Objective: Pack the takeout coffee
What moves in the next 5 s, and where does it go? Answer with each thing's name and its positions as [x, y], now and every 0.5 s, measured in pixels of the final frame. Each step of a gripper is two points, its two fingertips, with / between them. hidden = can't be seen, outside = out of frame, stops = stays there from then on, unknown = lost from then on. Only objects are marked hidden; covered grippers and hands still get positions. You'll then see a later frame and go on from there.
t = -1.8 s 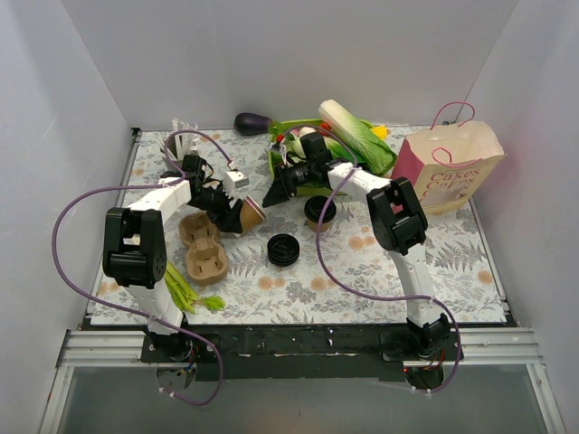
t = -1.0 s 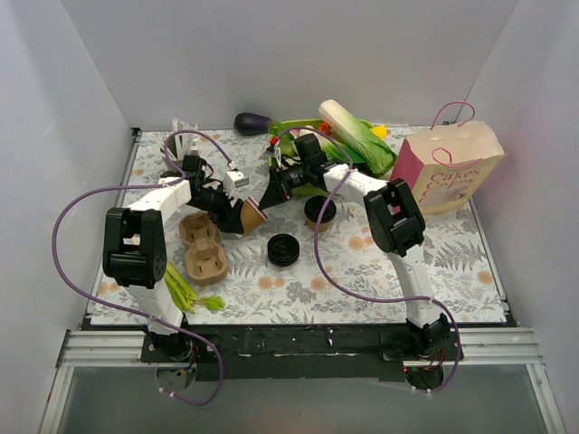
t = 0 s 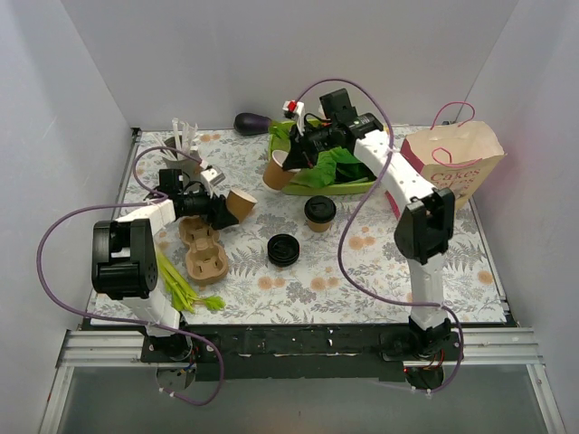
brown paper cup (outer): [239, 205] [255, 181] [260, 171] [261, 179] [262, 186] stops
brown paper cup (inner): [279, 171] [322, 217] [335, 228] [338, 236] [341, 244] stops
robot's left gripper: [229, 209]/[238, 220] [244, 185]/[257, 197] [252, 176]/[265, 188] [258, 176]/[270, 192] [258, 187]/[271, 205] [251, 190]/[267, 208] [243, 192]/[259, 213] [271, 232]/[269, 249] [287, 249]/[285, 262] [284, 256]/[283, 265] [285, 257]/[285, 261]
robot's right gripper: [283, 167]/[283, 167] [328, 216]/[328, 216] [339, 229]/[339, 229] [346, 243]/[346, 243] [345, 245]/[345, 245] [340, 255]/[340, 255] [341, 255]/[340, 242] [343, 223]/[349, 210] [351, 217]/[359, 206] [353, 218]/[362, 207] [356, 221]/[364, 211]

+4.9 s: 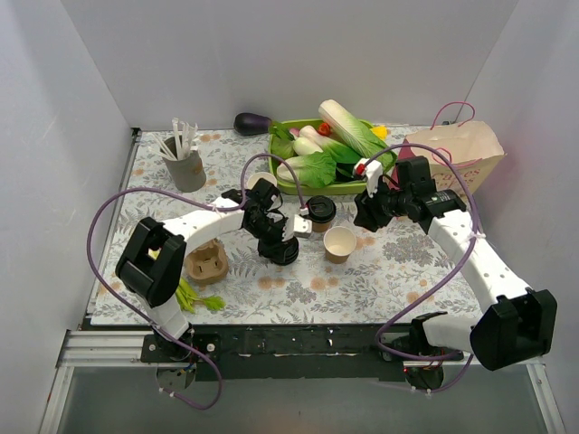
brown paper cup (inner): [339, 245] [339, 245] [323, 254] [319, 258] [318, 257] [317, 254] stops
black lid (upper): [282, 247] [284, 221] [292, 223] [307, 241] [315, 248] [318, 245] [319, 245] [318, 245] [318, 245] [313, 237] [308, 228]
robot's left gripper: [284, 258]/[284, 262] [289, 233]/[290, 236] [298, 223]/[298, 223] [311, 240]/[311, 240] [320, 247]/[320, 247] [323, 245]/[323, 243] [321, 234]/[320, 234] [300, 208]/[308, 214] [289, 213]/[298, 218] stops
robot's right gripper: [355, 221]/[363, 211] [359, 231]/[365, 223] [341, 250]/[345, 242] [341, 253]/[348, 245] [333, 255]/[338, 243] [331, 250]/[336, 239] [335, 242]/[339, 228] [337, 261]/[328, 242] [336, 258]/[327, 246] [333, 255]/[331, 252] [317, 236]/[316, 234]

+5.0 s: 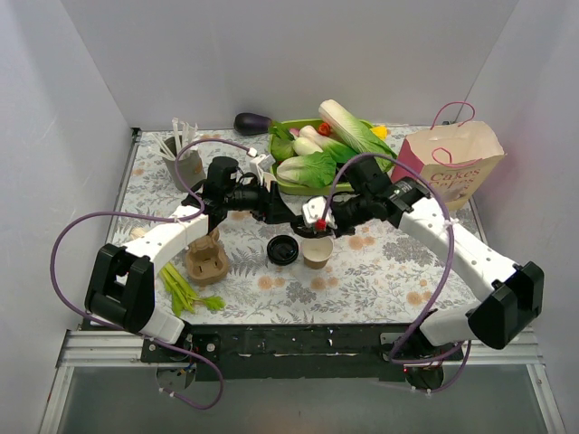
black lid (upper): [308, 228] [317, 234] [317, 241] [321, 242] [322, 242] [319, 243] [318, 244] [316, 245] [314, 247] stops
robot's left gripper: [288, 213]/[297, 218] [285, 215]/[295, 223] [298, 230]/[306, 240] [302, 229]/[309, 238] [302, 228]/[309, 237] [302, 229]/[309, 238] [300, 232]/[308, 240] [299, 235]/[307, 242] [298, 237]/[307, 244] stops
robot's right gripper: [316, 234]/[315, 233] [322, 231]/[322, 231] [323, 238]/[323, 238] [325, 233]/[325, 234] [327, 233]/[327, 234] [328, 230]/[329, 232] [330, 234]/[332, 236] [330, 234]/[332, 235] [328, 237]/[331, 238] [325, 237]/[329, 238] [323, 238]/[327, 238]

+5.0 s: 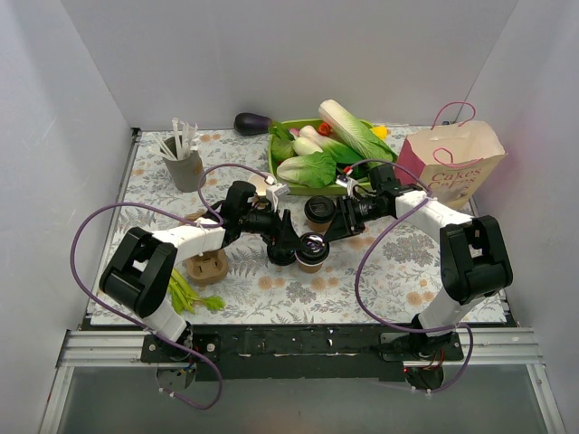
robot's left gripper: [295, 240]/[305, 247] [294, 241]/[304, 247] [294, 242]/[304, 248] [294, 243]/[304, 249] [294, 245]/[303, 246] [296, 249]/[302, 245] [296, 250]/[303, 246] [298, 237]/[308, 238] [276, 212]/[290, 218] [265, 230]/[281, 237] [260, 240]/[273, 246]
robot's right gripper: [323, 238]/[327, 238] [321, 241]/[325, 241] [320, 240]/[326, 240] [318, 248]/[325, 249] [318, 249]/[323, 252] [318, 249]/[322, 252] [319, 248]/[324, 252] [320, 235]/[332, 232] [325, 263]/[329, 235] [318, 266]/[319, 236] [312, 259]/[313, 232]

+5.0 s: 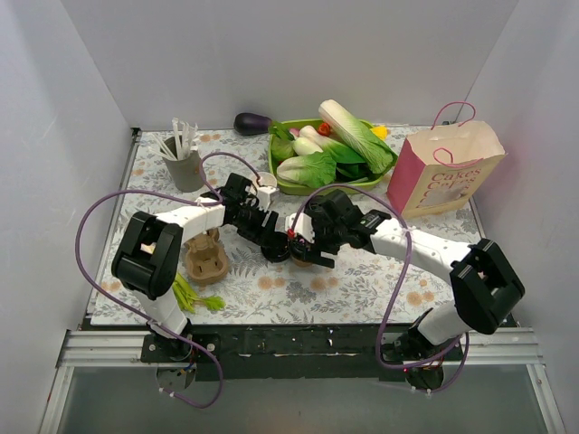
brown paper cup (inner): [302, 250] [289, 234] [282, 220] [277, 210] stops
black lid (upper): [302, 246] [289, 230] [282, 214] [276, 204] stops
black lid (lower): [276, 247] [261, 241] [241, 234] stops
robot's left gripper: [261, 239]/[274, 246] [241, 237]/[253, 242] [220, 219]/[234, 223] [214, 200]/[233, 204] [190, 199]/[212, 213] [185, 239]/[204, 245] [184, 241]/[203, 242] [188, 240]/[205, 241] [189, 244]/[205, 245] [192, 244]/[199, 245] [189, 235]/[206, 239]
robot's right gripper: [313, 260]/[314, 232] [299, 242]/[301, 215] [290, 227]/[295, 201] [287, 216]/[293, 189] [296, 214]/[304, 184] [312, 232]/[321, 203] [310, 231]/[319, 203] stops

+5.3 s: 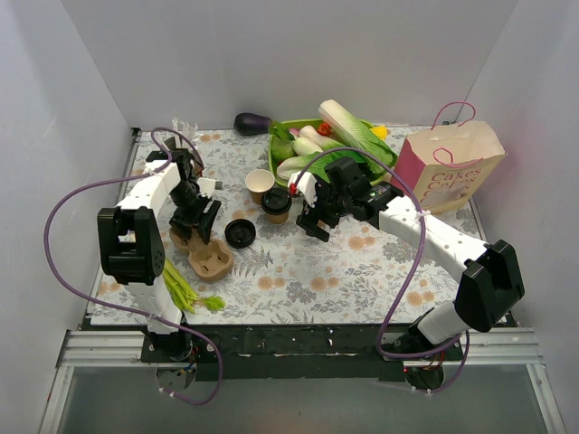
cardboard cup carrier (upper): [201, 246] [201, 246] [201, 246] [202, 247] [200, 238] [255, 226] [267, 274] [265, 284] [263, 292] stops
paper bag with pink handles: [447, 169] [447, 169] [447, 169] [447, 169] [447, 169] [447, 169] [447, 169] [443, 171] [438, 174] [422, 181] [412, 185]
robot's left gripper: [190, 238]/[208, 243] [192, 241]/[208, 246] [194, 242]/[207, 245] [195, 244]/[206, 247] [194, 235]/[203, 238] [244, 212]/[250, 219] [268, 267]/[266, 276] [271, 268]/[265, 285] [280, 207]/[285, 225] stops
robot's right gripper: [307, 232]/[316, 204] [307, 232]/[316, 205] [307, 233]/[316, 205] [307, 233]/[316, 205] [306, 234]/[315, 207] [327, 205]/[343, 182] [351, 199]/[371, 178] [400, 169]/[430, 154] [440, 139]/[476, 130] [432, 157]/[455, 150] [381, 190]/[397, 178]

